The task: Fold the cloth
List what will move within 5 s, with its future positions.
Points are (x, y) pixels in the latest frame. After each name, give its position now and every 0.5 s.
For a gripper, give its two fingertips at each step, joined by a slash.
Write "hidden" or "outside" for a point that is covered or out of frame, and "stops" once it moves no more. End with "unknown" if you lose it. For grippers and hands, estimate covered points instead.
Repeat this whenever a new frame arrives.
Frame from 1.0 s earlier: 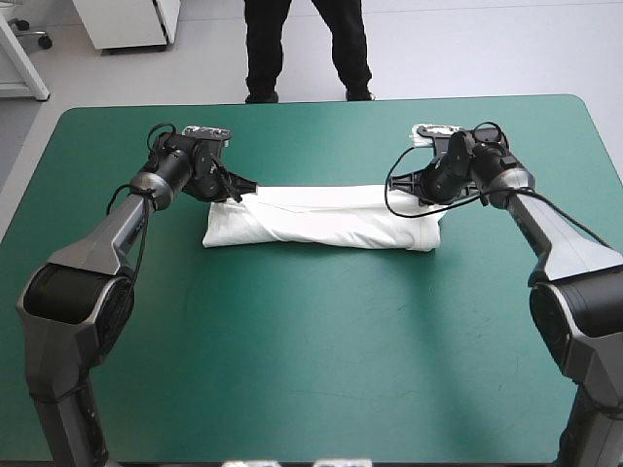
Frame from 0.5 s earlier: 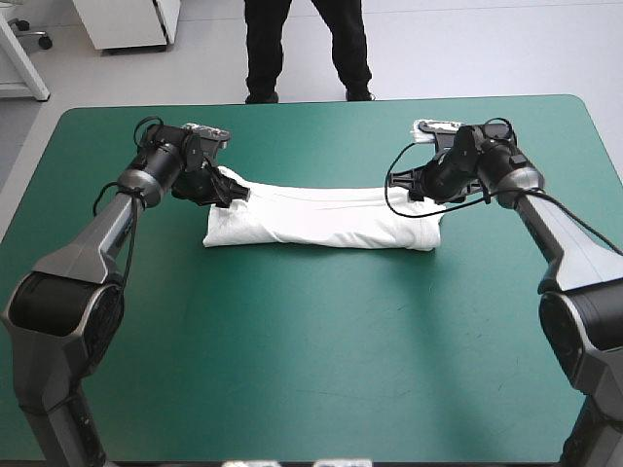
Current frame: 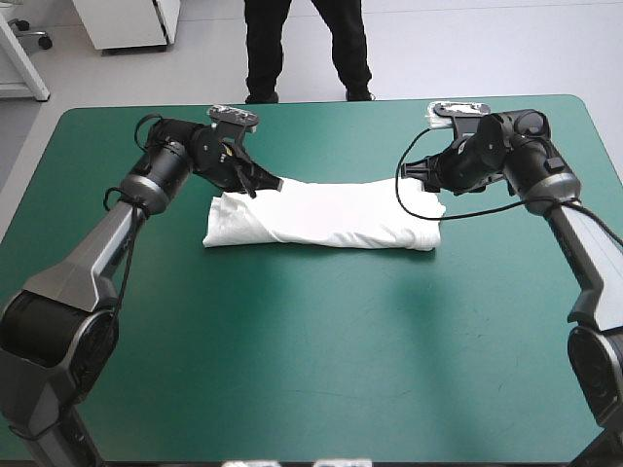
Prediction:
white cloth: (322, 212) (322, 212) (322, 212) (322, 212) (319, 212) (316, 211) (298, 205) (287, 202) (280, 202) (270, 205) (263, 210)
left gripper: (254, 197)/(247, 190) (276, 210)/(271, 204) (299, 223)/(295, 218) (321, 235)/(319, 231) (321, 235)/(319, 232) (321, 235)/(319, 232) (320, 236)/(318, 233) (277, 252)/(275, 247) (188, 285)/(184, 278) (136, 326)/(132, 318) (128, 341)/(124, 332)
right gripper: (431, 193)/(427, 185) (428, 198)/(424, 190) (424, 204)/(420, 195) (421, 209)/(417, 199) (408, 216)/(408, 209) (396, 223)/(399, 218) (365, 182)/(366, 177) (339, 179)/(339, 173) (316, 182)/(316, 176) (270, 201)/(270, 195) (261, 208)/(259, 199)

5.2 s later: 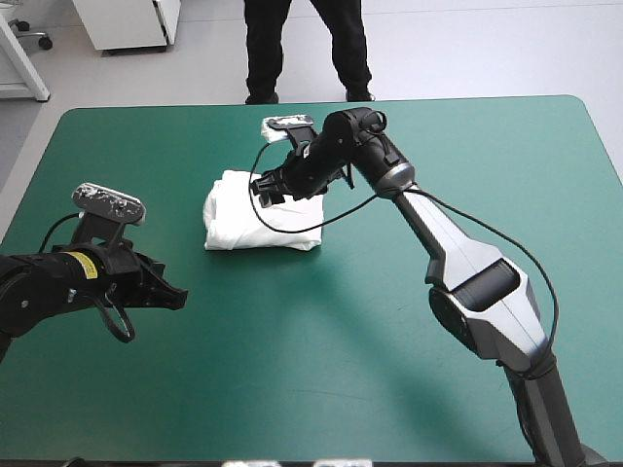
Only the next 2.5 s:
white cloth: (262, 211) (262, 211) (262, 211) (265, 211) (340, 212) (421, 213)
right gripper: (266, 207)/(263, 197) (292, 208)/(292, 198) (305, 215)/(307, 209) (311, 218)/(313, 214) (388, 219)/(389, 215) (470, 223)/(471, 219)

